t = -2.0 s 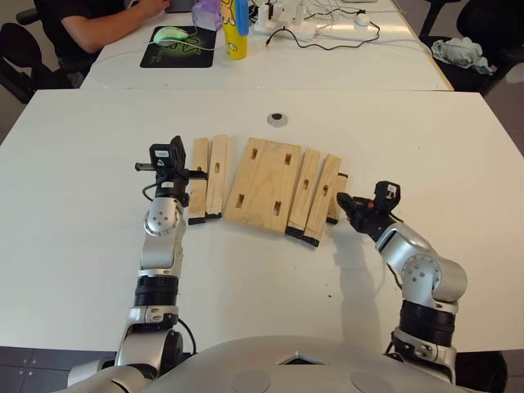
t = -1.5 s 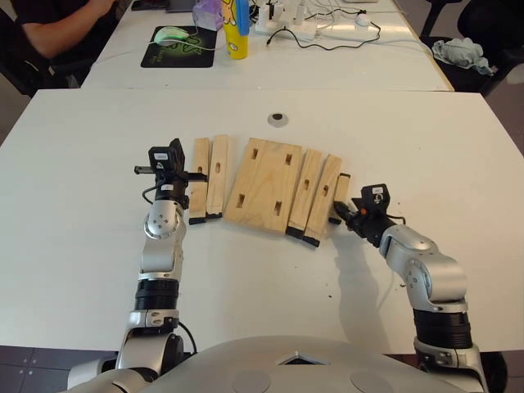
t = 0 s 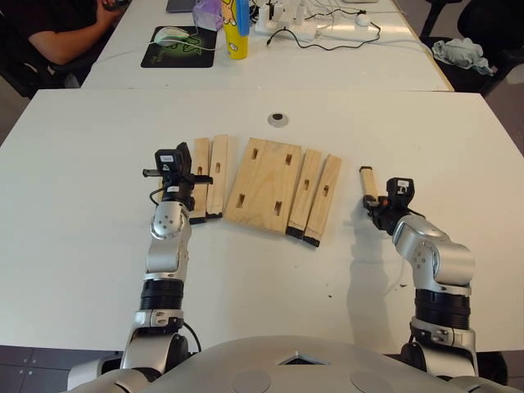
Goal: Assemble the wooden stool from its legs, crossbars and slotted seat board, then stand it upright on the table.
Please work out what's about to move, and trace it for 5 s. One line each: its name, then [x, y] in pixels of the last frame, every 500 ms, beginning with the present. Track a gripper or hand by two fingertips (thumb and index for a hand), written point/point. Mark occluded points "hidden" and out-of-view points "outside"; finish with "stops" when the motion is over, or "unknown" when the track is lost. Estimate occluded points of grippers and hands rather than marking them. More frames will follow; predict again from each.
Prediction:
short wooden crossbar: [370, 189] [336, 174] [301, 159] [290, 155] [281, 166] [275, 170] [270, 165] [259, 147] [215, 140] [195, 144] [195, 147]
left gripper: [180, 145]/[185, 142] [220, 145]/[225, 145] [259, 146]/[264, 147] [278, 147]/[285, 149] [277, 146]/[284, 150] [274, 147]/[284, 152] [266, 149]/[273, 149] [249, 124]/[257, 124] [200, 118]/[208, 117] [179, 124]/[186, 122] [180, 128]/[187, 126]
right gripper: [363, 199]/[378, 196] [330, 186]/[344, 181] [296, 174]/[309, 166] [285, 170]/[298, 162] [277, 180]/[290, 171] [272, 185]/[283, 176] [271, 182]/[283, 173] [273, 170]/[283, 160] [285, 168]/[296, 160] stops

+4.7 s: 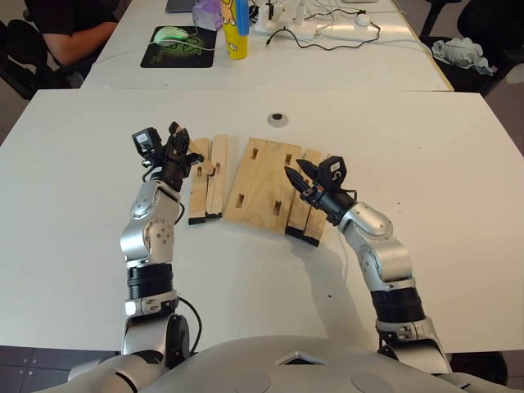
short wooden crossbar: [193, 149] [197, 146] [199, 146] [207, 150] [220, 157] [221, 166] [223, 170] stops
wooden stool leg: [216, 177] [216, 177] [216, 177] [219, 179] [224, 186] [224, 193] stops
left gripper: [178, 129]/[185, 128] [181, 126]/[189, 125] [184, 125]/[191, 124] [196, 129]/[203, 128] [214, 137]/[222, 138] [216, 147]/[224, 149] [204, 121]/[218, 124] [205, 82]/[223, 85] [240, 75]/[248, 75] [236, 71]/[244, 70] [235, 107]/[242, 107]
human hand on the left: outside outside outside [97, 19]/[101, 27] [90, 8]/[96, 14] [106, 3]/[112, 7] outside outside outside outside outside

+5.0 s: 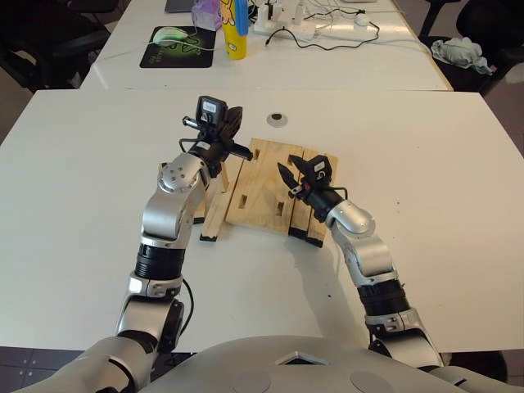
short wooden crossbar: [223, 170] [224, 171] [224, 171] [224, 171] [225, 171] [225, 171] [225, 171] [226, 170] [223, 169] [218, 166] [214, 165]
wooden stool leg: [199, 181] [199, 181] [199, 181] [199, 181] [199, 181] [199, 181] [199, 181] [199, 181] [197, 177] [194, 171] [194, 171]
left gripper: [235, 107]/[242, 107] [230, 79]/[237, 79] [228, 109]/[235, 109] [214, 154]/[230, 160] [202, 194]/[226, 205] [200, 213]/[223, 225] [200, 228]/[222, 240] [207, 226]/[228, 235] [205, 220]/[225, 227] [200, 212]/[219, 217] [205, 205]/[222, 208]
right gripper: [278, 162]/[289, 156] [277, 162]/[289, 156] [277, 164]/[290, 157] [297, 160]/[310, 155] [312, 158]/[325, 155] [310, 165]/[323, 162] [308, 171]/[321, 168] [306, 168]/[319, 166] [304, 168]/[317, 165] [303, 168]/[316, 164] [300, 164]/[314, 160]
human hand on the left: outside outside outside outside outside outside [104, 7]/[111, 14] [106, 20]/[113, 26] [107, 25]/[114, 31] stops

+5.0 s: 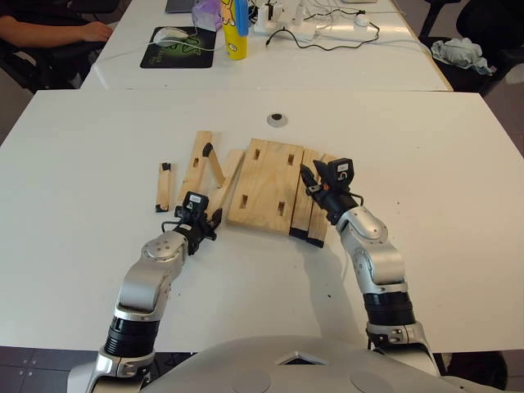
short wooden crossbar: [214, 165] [203, 104] [219, 81] [252, 84] [248, 105] [249, 107] [262, 115] [302, 128] [309, 133] [297, 146] [280, 159]
wooden stool leg: [223, 189] [225, 130] [252, 113] [296, 123] [288, 146] [288, 148] [298, 153] [341, 158] [352, 158] [340, 164] [327, 168]
left gripper: [205, 205]/[222, 208] [204, 153]/[226, 158] [221, 140]/[242, 148] [250, 152]/[266, 165] [243, 170]/[255, 183] [244, 163]/[252, 173] [233, 150]/[238, 156] [243, 173]/[251, 187] [264, 202]/[275, 221] stops
right gripper: [300, 164]/[314, 160] [300, 146]/[313, 144] [303, 131]/[314, 129] [309, 117]/[316, 115] [310, 125]/[317, 124] [310, 126]/[312, 123] [319, 131]/[319, 127] [359, 138]/[358, 131] [367, 141]/[367, 130] [350, 151]/[352, 137] [329, 162]/[332, 143]

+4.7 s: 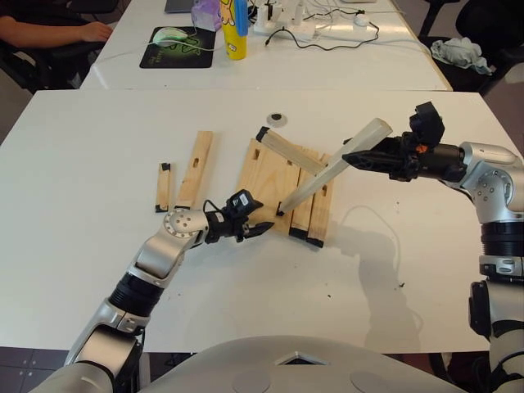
short wooden crossbar: [291, 151] [273, 164] [262, 174] [259, 174] stops
wooden stool leg: [334, 167] [322, 168] [310, 179] [305, 178] [301, 180] stops
right gripper: [342, 156]/[344, 142] [321, 165]/[324, 144] [303, 181]/[310, 158] [296, 179]/[304, 157] [292, 181]/[300, 160] [291, 190]/[305, 172] [322, 204]/[331, 184] [340, 131]/[344, 115] [337, 52]/[341, 43] outside outside
human hand on the left: [106, 25]/[112, 31] [106, 25]/[112, 31] [105, 27]/[111, 33] [105, 28]/[112, 34] [106, 29]/[112, 35] [108, 31]/[115, 38] [99, 27]/[106, 35] [90, 20]/[96, 28] [86, 17]/[93, 24] stops

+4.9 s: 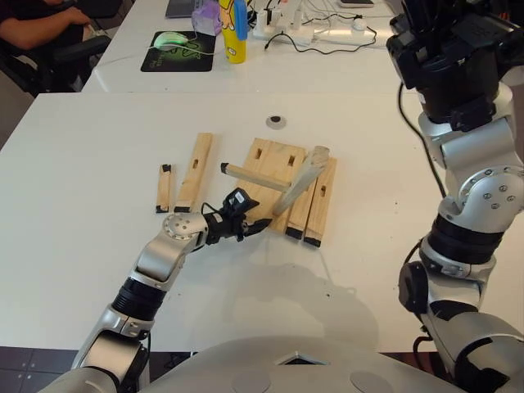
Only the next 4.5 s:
short wooden crossbar: [256, 177] [254, 176] [253, 165] stops
wooden stool leg: [300, 181] [299, 175] [296, 165] stops
slotted wooden seat board: [266, 187] [265, 183] [261, 175] stops
wooden stool leg: [321, 201] [322, 201] [322, 201] [322, 201] [323, 198] [328, 188] stops
left gripper: [260, 202]/[272, 219] [260, 201]/[273, 216] [255, 191]/[273, 204] [249, 193]/[267, 204] [245, 196]/[263, 206] [252, 203]/[269, 216] [255, 206]/[273, 219] [260, 219]/[277, 233] [263, 216]/[278, 231] [263, 216]/[279, 232]
right gripper: outside [382, 2]/[390, 0] [346, 126]/[349, 121] [329, 181]/[331, 176] [318, 224]/[322, 220] [330, 217]/[334, 213] [312, 193]/[321, 189] [298, 210]/[323, 207] [300, 216]/[325, 214] [298, 217]/[322, 216]

